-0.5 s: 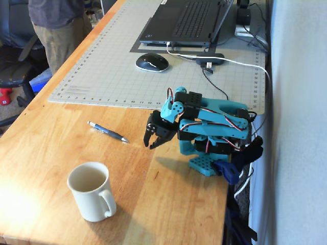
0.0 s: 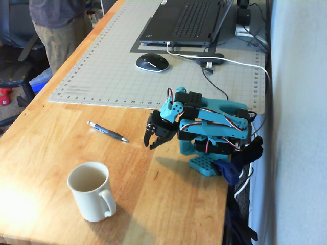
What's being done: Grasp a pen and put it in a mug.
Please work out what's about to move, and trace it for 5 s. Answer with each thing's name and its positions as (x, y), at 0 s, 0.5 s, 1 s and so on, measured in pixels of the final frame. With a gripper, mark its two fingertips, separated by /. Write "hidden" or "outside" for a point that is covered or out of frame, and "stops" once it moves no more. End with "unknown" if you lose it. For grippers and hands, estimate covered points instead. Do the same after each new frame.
blue and black pen: (108, 132) (108, 132) (108, 132) (108, 132) (105, 135) (101, 137) (91, 124) (78, 113) (78, 118) (77, 127) (79, 145)
gripper: (148, 149)/(147, 148) (146, 145)/(145, 144) (111, 123)/(112, 121) (102, 129)/(111, 117) (103, 141)/(113, 129) (103, 141)/(105, 138) (90, 125)/(92, 123) (83, 114)/(82, 111) (77, 115)/(75, 112) (74, 126)/(72, 124) (74, 138)/(73, 139)

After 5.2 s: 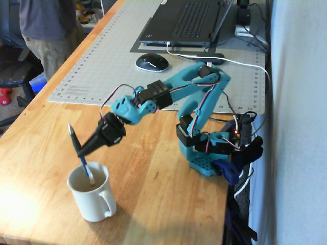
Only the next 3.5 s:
blue and black pen: (81, 155) (83, 182) stops
gripper: (77, 153)/(76, 154) (77, 170)/(77, 176) (70, 133)/(68, 135) (89, 112)/(87, 108) (126, 131)/(124, 129) (140, 150)/(140, 150) (149, 152)/(149, 152) (149, 152)/(149, 152)

